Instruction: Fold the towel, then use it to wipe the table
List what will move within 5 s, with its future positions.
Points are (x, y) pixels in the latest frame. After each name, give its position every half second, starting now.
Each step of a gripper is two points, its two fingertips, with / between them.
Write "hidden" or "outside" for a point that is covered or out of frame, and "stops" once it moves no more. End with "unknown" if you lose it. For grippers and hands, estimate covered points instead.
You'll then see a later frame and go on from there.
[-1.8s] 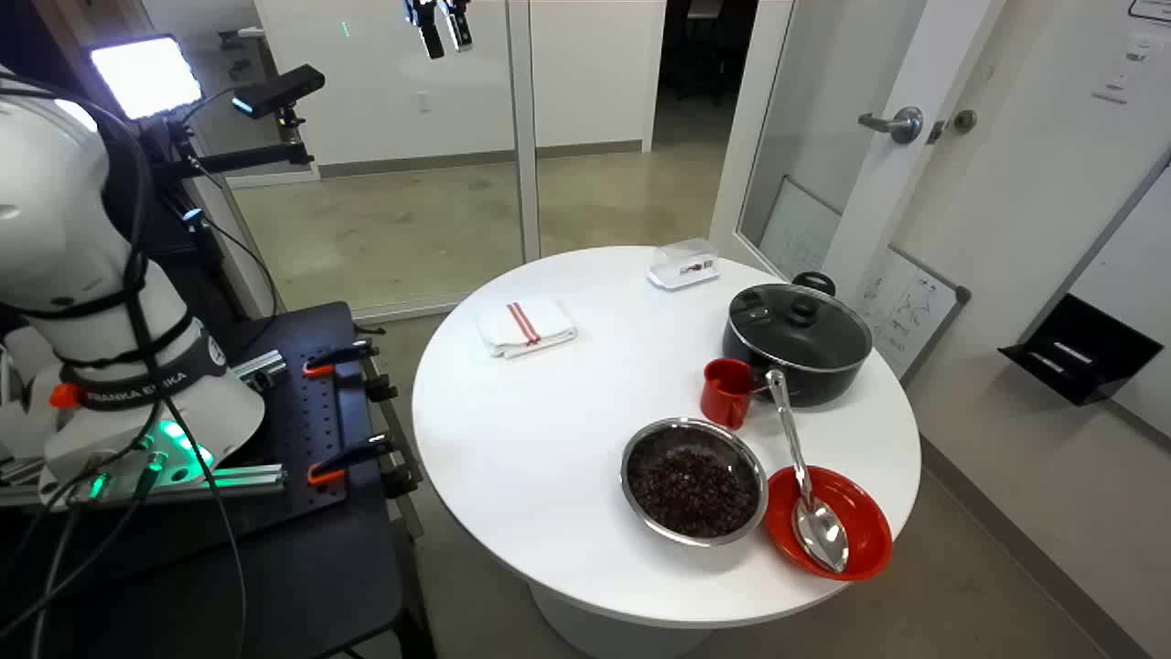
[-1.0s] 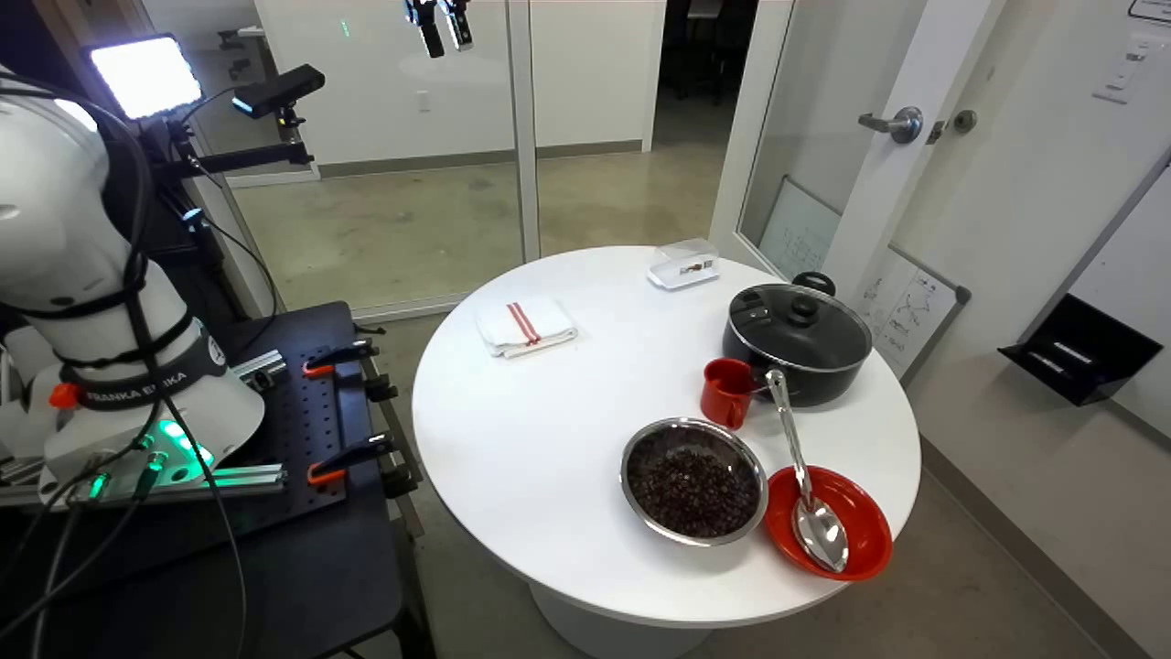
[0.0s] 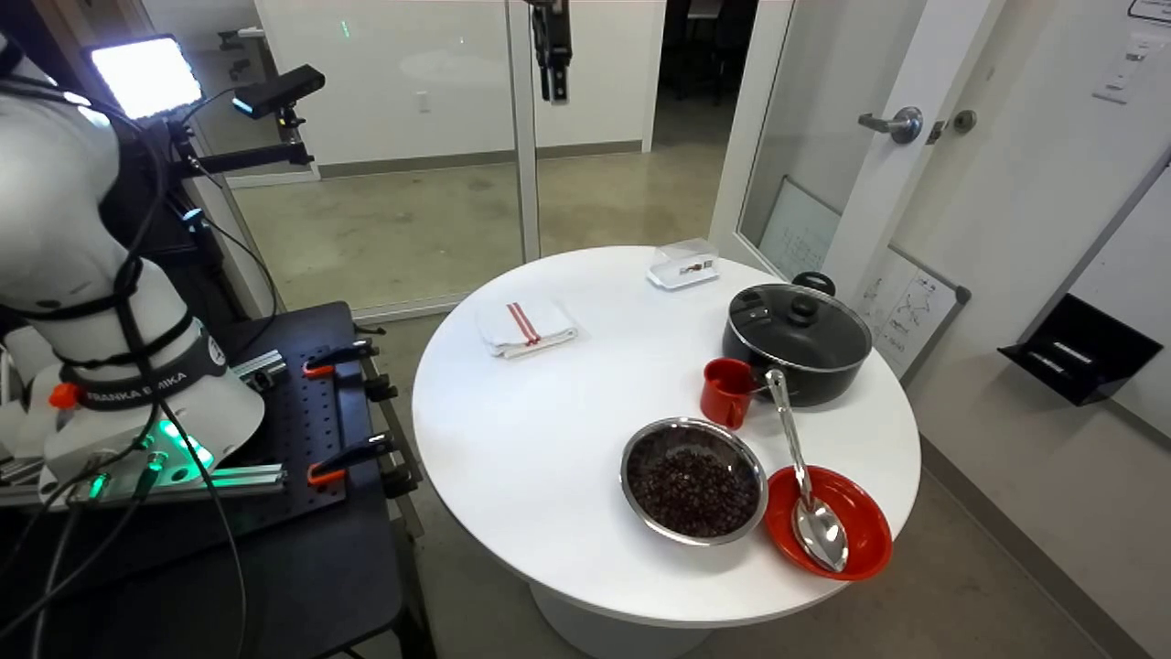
gripper: (560, 100)/(551, 97) (570, 167)/(573, 154) (514, 151)/(529, 139) (523, 167)/(549, 160) (557, 200)/(580, 190) (566, 205)/(594, 196) (556, 210)/(588, 203) (531, 240)/(571, 242) (538, 261)/(575, 267) (519, 268)/(553, 277) (523, 281)/(556, 292)

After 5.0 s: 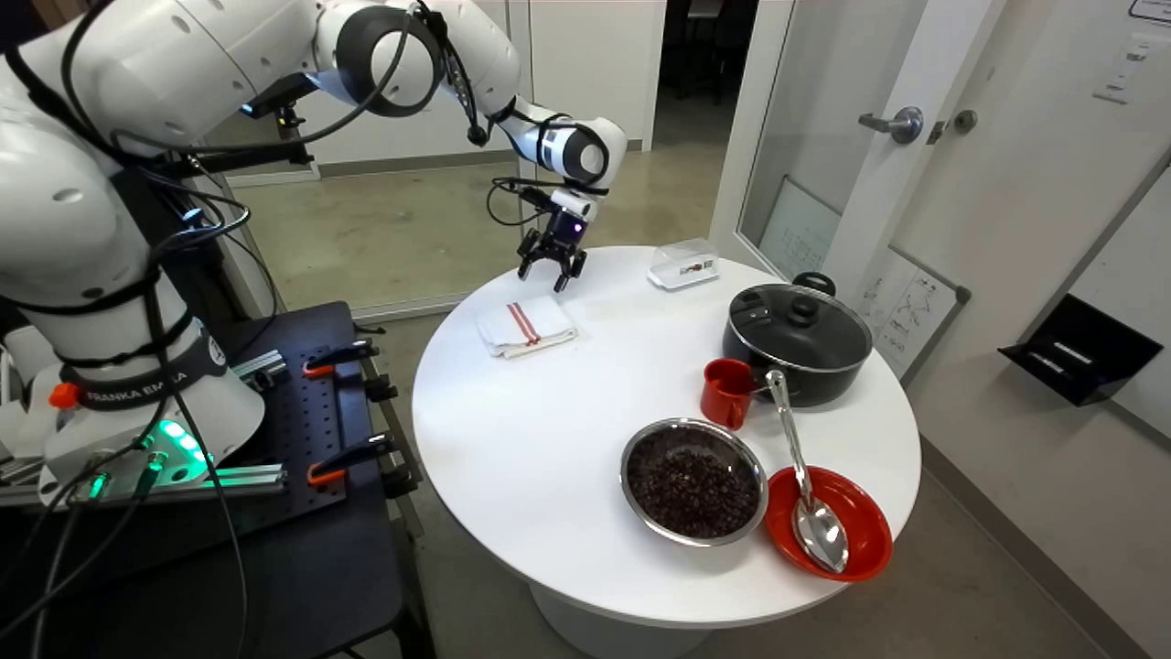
white towel with red stripes: (525, 326) (525, 326) (523, 327) (520, 328) (516, 329) (516, 329) (516, 329) (510, 333) (500, 340) stops
gripper: (523, 281)/(556, 292) (537, 287)/(570, 298) (534, 295)/(566, 308) (524, 301)/(554, 317) (530, 298)/(561, 312) (529, 299)/(560, 313) (527, 298)/(557, 311) (513, 298)/(543, 316) (510, 305)/(534, 320) (515, 319)/(521, 323) (517, 321)/(518, 322)

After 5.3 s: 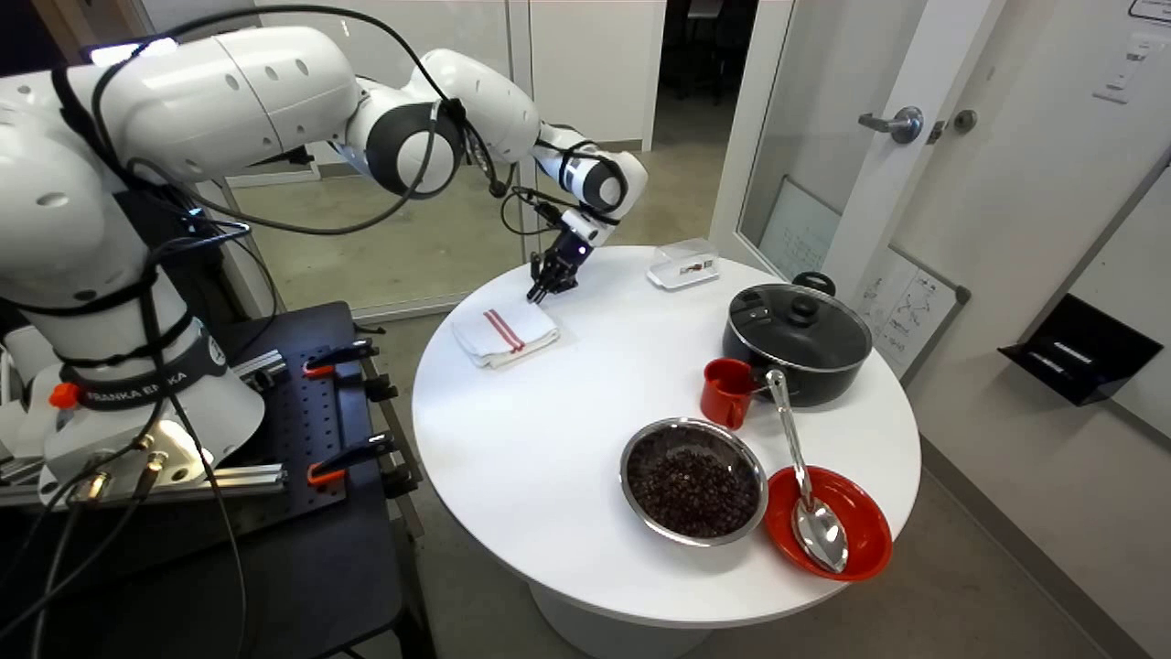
white towel with red stripes: (505, 333) (549, 303) (587, 288) (603, 280) (598, 281) (592, 289) (590, 303) (589, 303) (595, 283) (603, 274) (600, 292)
gripper: (529, 306)/(530, 306) (562, 265)/(564, 266) (603, 252)/(605, 251) (610, 243)/(611, 243) (603, 246)/(605, 246) (582, 265)/(584, 265) (581, 275)/(582, 275) (582, 268)/(584, 268) (588, 240)/(590, 240) (596, 230)/(598, 230) (575, 272)/(576, 272)

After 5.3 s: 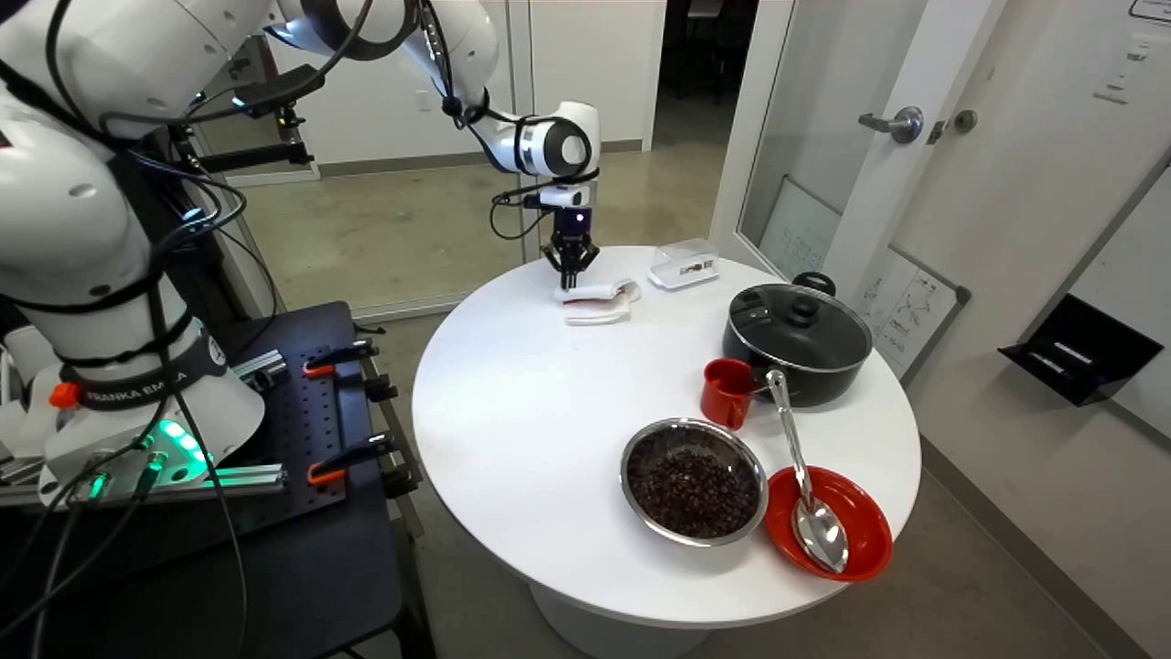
gripper: (568, 290)/(570, 290) (563, 319)/(564, 320) (545, 326)/(561, 329) (526, 301)/(562, 312) (527, 247)/(565, 256) (585, 256)/(620, 249) (593, 254)/(626, 242) (616, 244)/(642, 222) (596, 261)/(622, 241) (544, 284)/(568, 271) (557, 310)/(579, 295)

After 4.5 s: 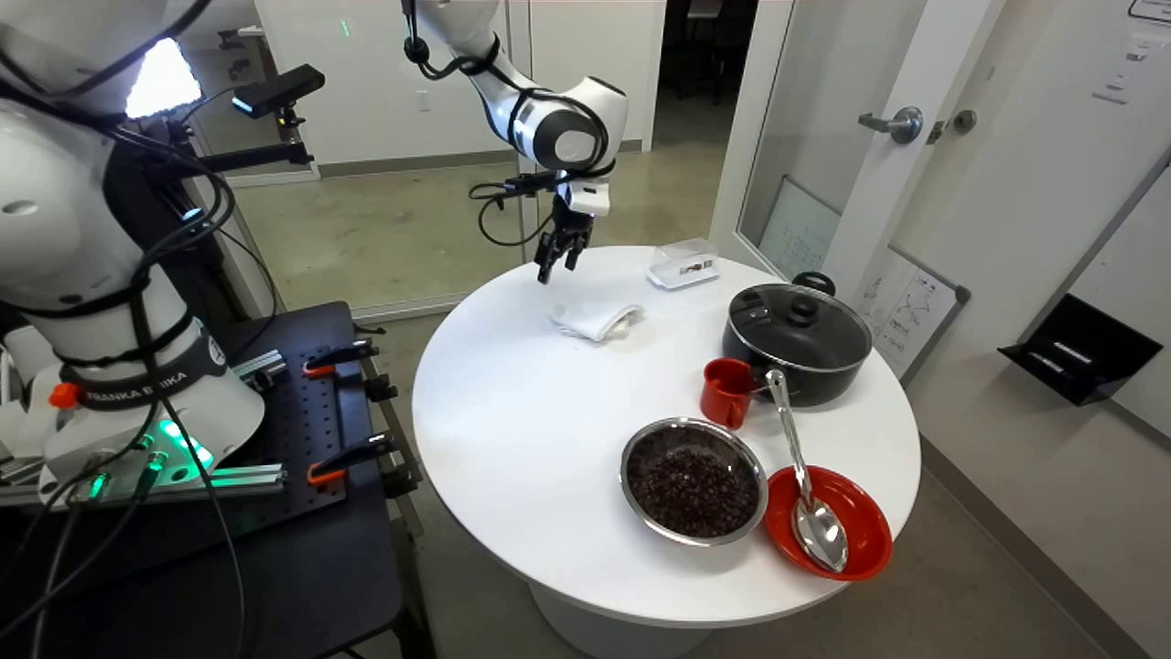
white towel with red stripes: (597, 318) (597, 318) (597, 318) (597, 318) (597, 318) (597, 318) (598, 320) (600, 318) (600, 317) (603, 318) (622, 336)
gripper: (545, 283)/(570, 270) (555, 307)/(576, 293) (576, 323)/(597, 304) (579, 315)/(601, 295) (583, 317)/(603, 295) (582, 321)/(603, 299) (582, 330)/(602, 308) (591, 325)/(601, 314) (594, 321)/(599, 316) (594, 321)/(599, 317) (614, 338)/(621, 334)

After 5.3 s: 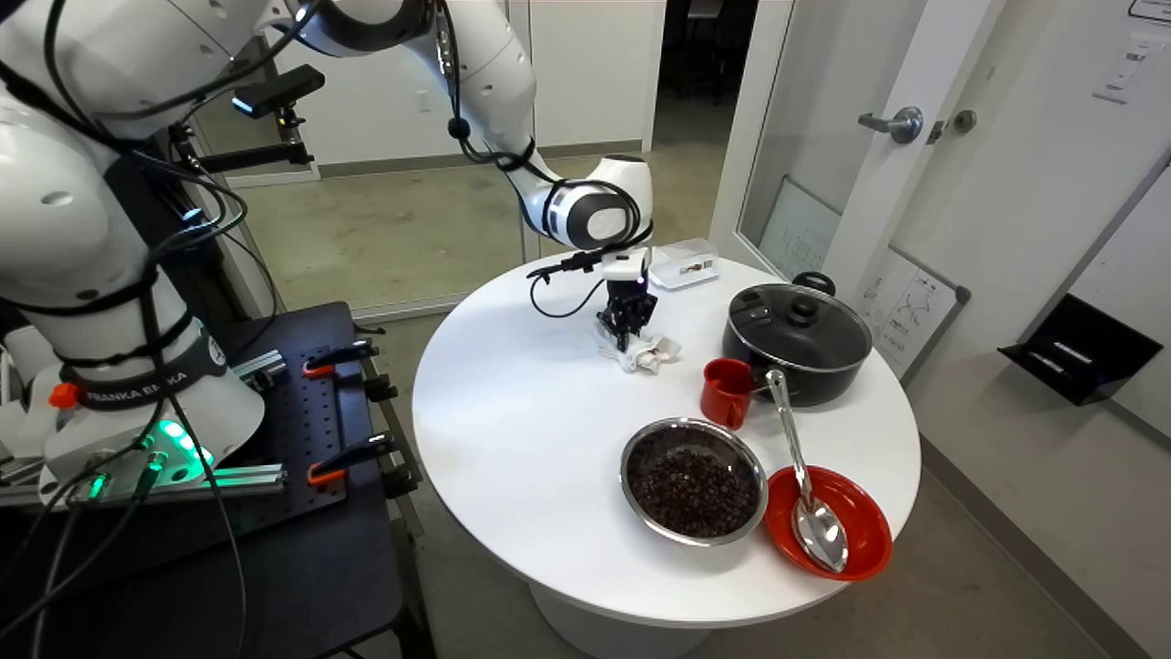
white towel with red stripes: (635, 348) (632, 350) (594, 343) (559, 349) (565, 362) (601, 373) (600, 330) (566, 311) (551, 311) (554, 327) (567, 339)
gripper: (625, 350)/(633, 346) (623, 352)/(630, 348) (588, 345)/(595, 342) (553, 351)/(560, 349) (557, 364)/(565, 362) (592, 375)/(601, 373) (591, 330)/(598, 327) (557, 310)/(563, 306) (547, 315)/(553, 312) (548, 330)/(553, 327) (566, 342)/(570, 338)

